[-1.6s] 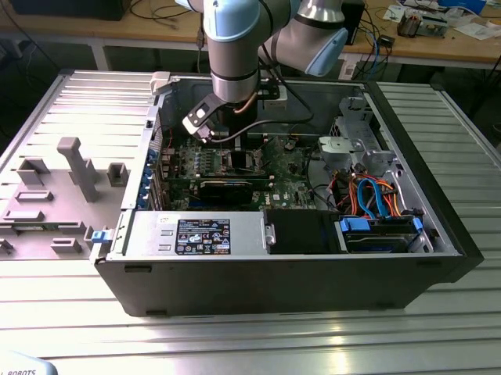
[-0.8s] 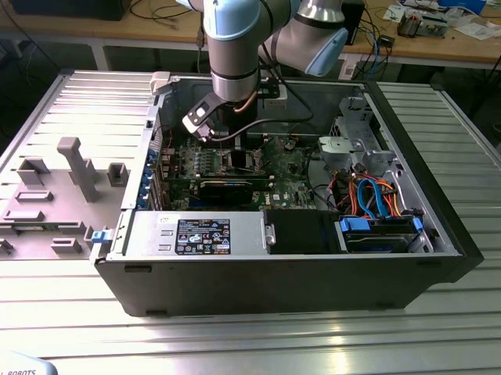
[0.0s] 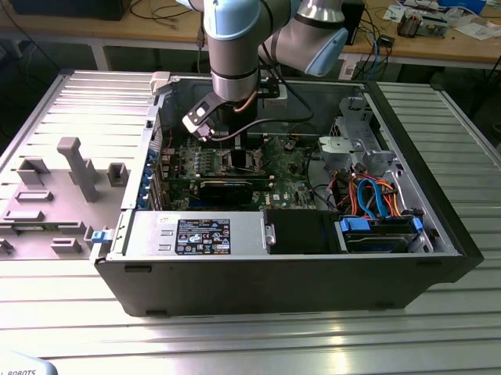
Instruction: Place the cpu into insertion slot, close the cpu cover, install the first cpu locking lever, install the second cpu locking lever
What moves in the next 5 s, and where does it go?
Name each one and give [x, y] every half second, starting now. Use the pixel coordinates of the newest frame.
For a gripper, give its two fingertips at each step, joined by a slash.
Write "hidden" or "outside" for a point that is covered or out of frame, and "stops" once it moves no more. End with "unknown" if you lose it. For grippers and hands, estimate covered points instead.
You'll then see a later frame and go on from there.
gripper: [240, 170]/[240, 151] [240, 170]/[240, 151] [240, 168]/[240, 149] [240, 168]/[240, 149] [240, 165]/[240, 153] [240, 159]/[240, 157] stops

